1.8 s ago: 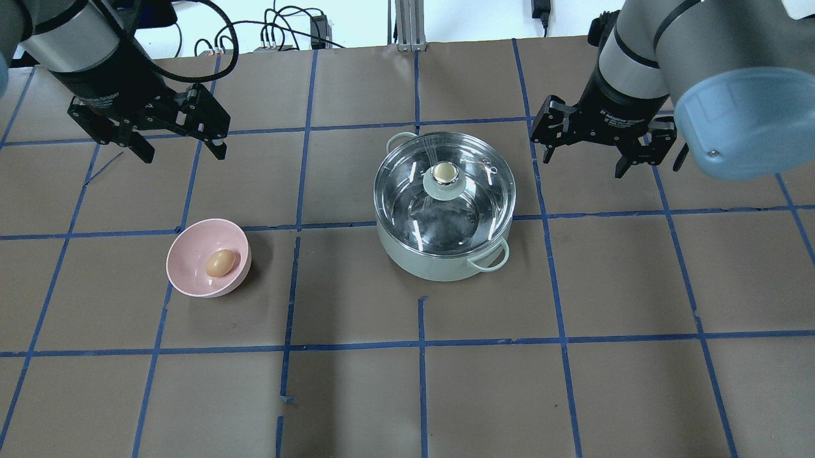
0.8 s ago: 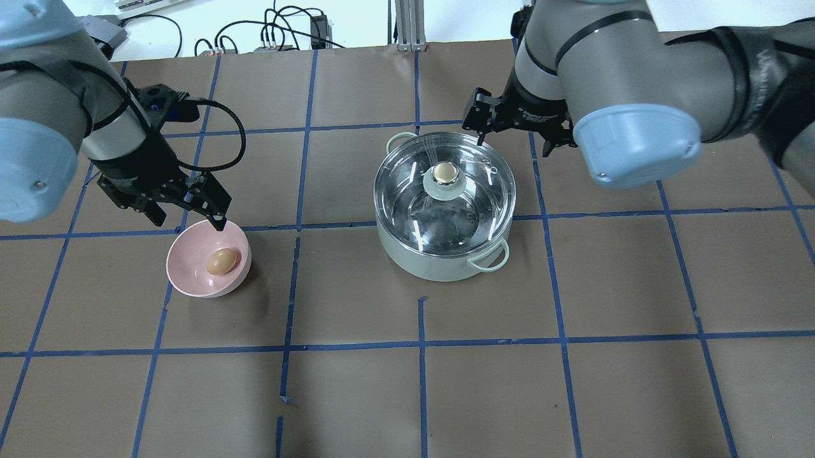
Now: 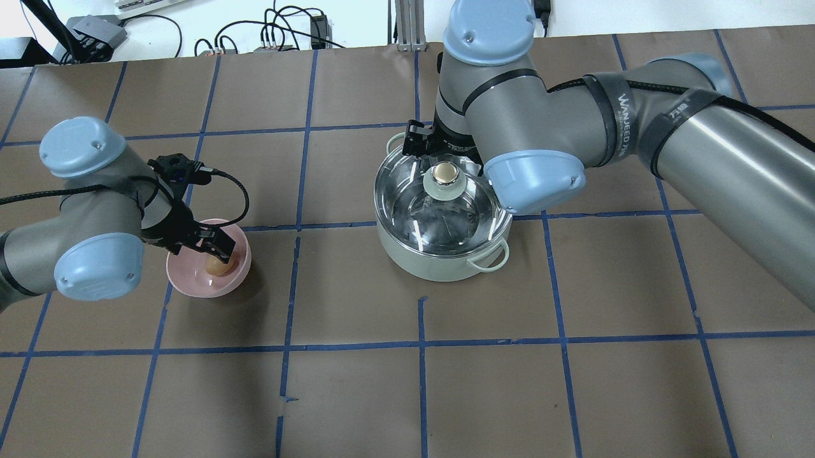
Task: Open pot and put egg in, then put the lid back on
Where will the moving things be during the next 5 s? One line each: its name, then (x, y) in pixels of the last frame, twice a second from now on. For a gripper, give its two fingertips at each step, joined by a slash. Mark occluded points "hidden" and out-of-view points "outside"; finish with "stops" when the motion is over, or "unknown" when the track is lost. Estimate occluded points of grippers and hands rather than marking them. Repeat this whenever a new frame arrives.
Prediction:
glass pot lid: (444, 192) (444, 192) (444, 192) (461, 182) (494, 163) (526, 144) (552, 134) (571, 136) (589, 137) (597, 140) (601, 143)
robot's left gripper: (182, 253)/(227, 261) (184, 271)/(223, 278) (195, 268)/(233, 280) (198, 260)/(232, 277) (196, 259)/(231, 279) (194, 264)/(228, 284) (197, 267)/(231, 287) (197, 263)/(231, 282) (202, 261)/(237, 278) (208, 258)/(243, 274) (216, 260)/(252, 273)
robot's right gripper: (424, 163)/(478, 172) (421, 165)/(471, 170) (427, 175)/(466, 178) (432, 174)/(460, 176) (437, 147)/(467, 149) (498, 115)/(529, 118) (545, 110)/(577, 113) (566, 113)/(598, 116) (580, 113)/(612, 115) (588, 116)/(620, 118) (592, 118)/(624, 120)

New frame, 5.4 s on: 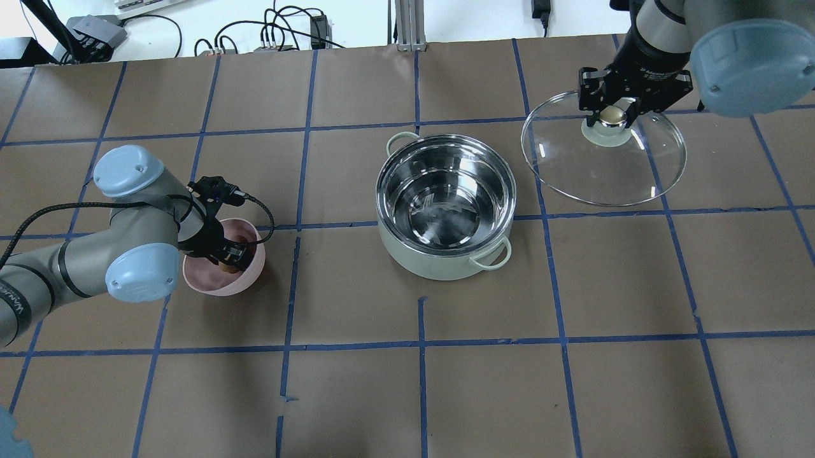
glass pot lid: (604, 146) (604, 148) (604, 149) (604, 149) (604, 150) (604, 151) (604, 151) (604, 151) (604, 151) (577, 149) (512, 157)
brown egg: (229, 263) (231, 265) (236, 264) (239, 259) (231, 237) (267, 203) (335, 172) (382, 172) (454, 205) (469, 216) (471, 219)
robot's left gripper: (220, 262)/(253, 274) (228, 265)/(249, 272) (232, 263)/(251, 270) (236, 260)/(255, 267) (227, 240)/(247, 247) (249, 206)/(272, 210) (333, 175)/(359, 173) (380, 177)/(407, 175) (349, 157)/(401, 152) (219, 156)/(279, 146) (131, 163)/(204, 162)
robot's right gripper: (591, 123)/(623, 125) (590, 125)/(622, 126) (590, 125)/(622, 127) (591, 126)/(623, 127) (590, 127)/(622, 128) (590, 127)/(622, 129) (590, 128)/(622, 129) (591, 128)/(622, 129) (591, 129)/(622, 130) (570, 125)/(601, 127) (496, 131)/(527, 136)

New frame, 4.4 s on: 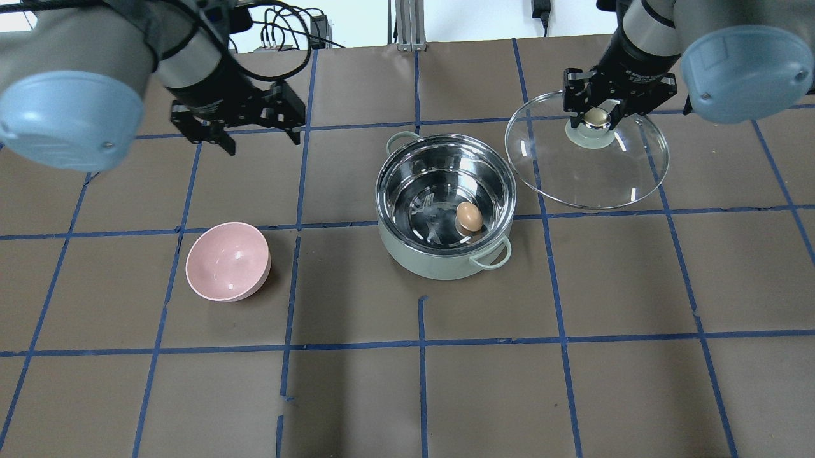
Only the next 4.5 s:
glass pot lid: (587, 149) (523, 154) (457, 171) (434, 180) (437, 188) (439, 190) (440, 191) stops
brown egg: (469, 216) (470, 218) (473, 227) (474, 230) stops
robot's left gripper: (241, 151)/(299, 141) (131, 168)/(205, 167) (141, 140)/(211, 137) (141, 153)/(212, 151) stops
robot's right gripper: (576, 125)/(608, 127) (508, 129)/(540, 133) (444, 145)/(475, 149) (422, 157)/(451, 161) (425, 169)/(454, 172) (428, 168)/(457, 169) (429, 169)/(457, 171) (431, 171)/(459, 172) (431, 170)/(463, 170) (440, 144)/(490, 147)

